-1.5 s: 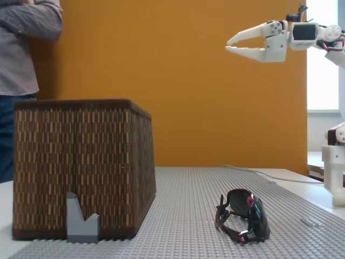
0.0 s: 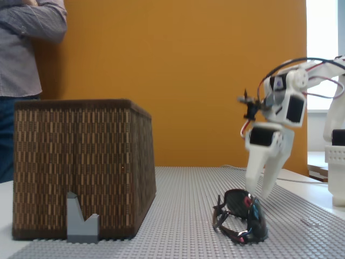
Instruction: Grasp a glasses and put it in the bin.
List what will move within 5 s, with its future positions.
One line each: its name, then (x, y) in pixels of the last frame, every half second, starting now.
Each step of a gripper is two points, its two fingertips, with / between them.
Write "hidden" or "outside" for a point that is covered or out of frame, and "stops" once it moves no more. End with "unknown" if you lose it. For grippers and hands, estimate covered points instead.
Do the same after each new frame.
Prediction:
black sunglasses: (241, 217) (233, 218) (234, 215) (205, 170) (146, 107) (118, 100) (118, 109) (122, 129) (123, 133) stops
gripper: (263, 200)/(247, 197) (252, 195)/(236, 189) (235, 213)/(219, 209) (208, 179)/(208, 179) (165, 84)/(165, 84) (149, 107)/(149, 107) (151, 112)/(148, 108) (150, 57)/(144, 41) (214, 2)/outside outside outside

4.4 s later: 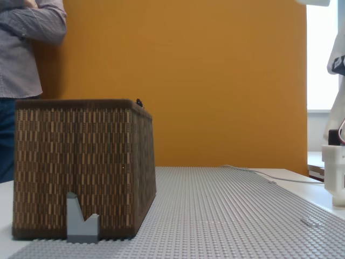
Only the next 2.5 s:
gripper: outside outside outside outside (222, 57)/(221, 44) (224, 70)/(222, 52)

